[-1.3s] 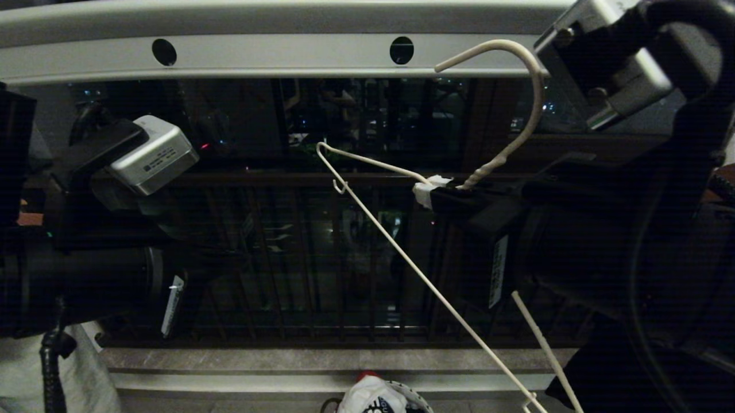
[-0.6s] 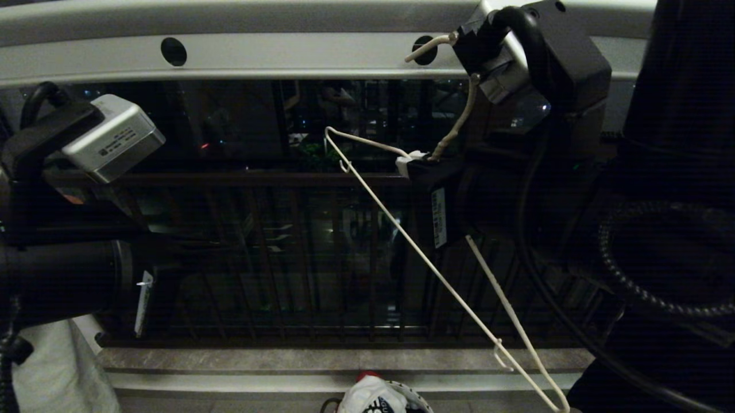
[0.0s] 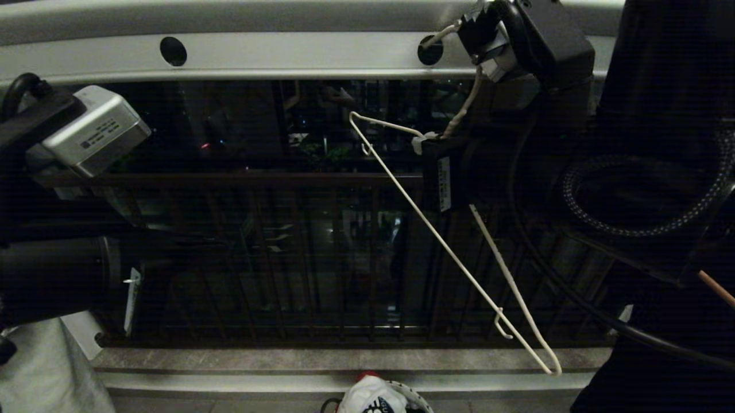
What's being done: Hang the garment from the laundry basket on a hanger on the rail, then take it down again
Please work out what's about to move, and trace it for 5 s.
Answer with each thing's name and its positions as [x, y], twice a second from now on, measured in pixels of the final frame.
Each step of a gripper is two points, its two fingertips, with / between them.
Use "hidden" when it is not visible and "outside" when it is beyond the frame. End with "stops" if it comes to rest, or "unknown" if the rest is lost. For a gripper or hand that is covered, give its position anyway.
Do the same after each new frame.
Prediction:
white wire hanger: [452, 206] [444, 212] [444, 214] [452, 229] [467, 226] [491, 230] [471, 248] [423, 251] [380, 243] [375, 245] [389, 250]
robot's left gripper: [229, 240]/[231, 242] [224, 237]/[226, 239] [222, 236]/[225, 238] [225, 238]/[227, 240] [234, 243]/[236, 244] [248, 258]/[250, 260] [249, 260]/[251, 262] [203, 268]/[205, 270] [6, 284]/[10, 285] outside outside
robot's right gripper: [421, 141]/[424, 139] [407, 151]/[411, 149] [399, 165]/[415, 157] [395, 152]/[450, 127] [438, 104]/[516, 77] [603, 36]/[640, 28] [675, 77]/[676, 76] [723, 156]/[724, 155] outside outside outside

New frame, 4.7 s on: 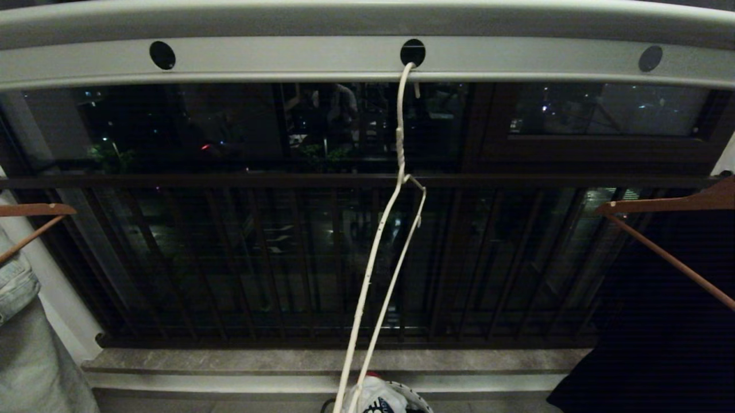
white wire hanger: [385, 252] [393, 248] [386, 242] [357, 233] [328, 225] [350, 233] [390, 246] [421, 250] [434, 252] [417, 248] [399, 243]

